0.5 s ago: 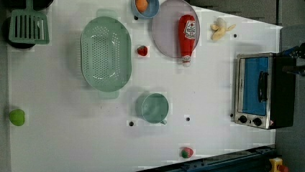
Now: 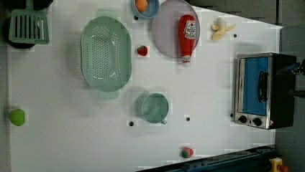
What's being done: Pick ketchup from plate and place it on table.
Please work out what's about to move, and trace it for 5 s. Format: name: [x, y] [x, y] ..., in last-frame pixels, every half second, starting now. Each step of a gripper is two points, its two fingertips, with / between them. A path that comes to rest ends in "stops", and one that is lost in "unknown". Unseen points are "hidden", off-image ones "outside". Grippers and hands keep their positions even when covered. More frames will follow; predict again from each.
red ketchup bottle: [187, 38] [187, 38] [187, 38] [187, 38] [187, 38] [187, 38] [186, 32] [207, 34] [249, 43] [255, 57] [227, 77]
black robot gripper: [276, 73]/[289, 93] [251, 67]/[265, 82] [225, 61]/[240, 71] [199, 56]/[215, 60] [186, 38]/[202, 43] [173, 45]/[190, 47] [175, 39]/[189, 41] [195, 39]/[210, 42] [233, 47]/[252, 52] [238, 60]/[257, 66] [214, 79]/[229, 84]

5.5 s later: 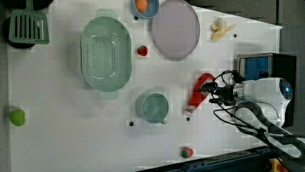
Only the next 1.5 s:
black robot gripper: [198, 90]/[209, 101] [216, 78]/[230, 90] [254, 66]/[268, 80] [293, 57]/[304, 74]

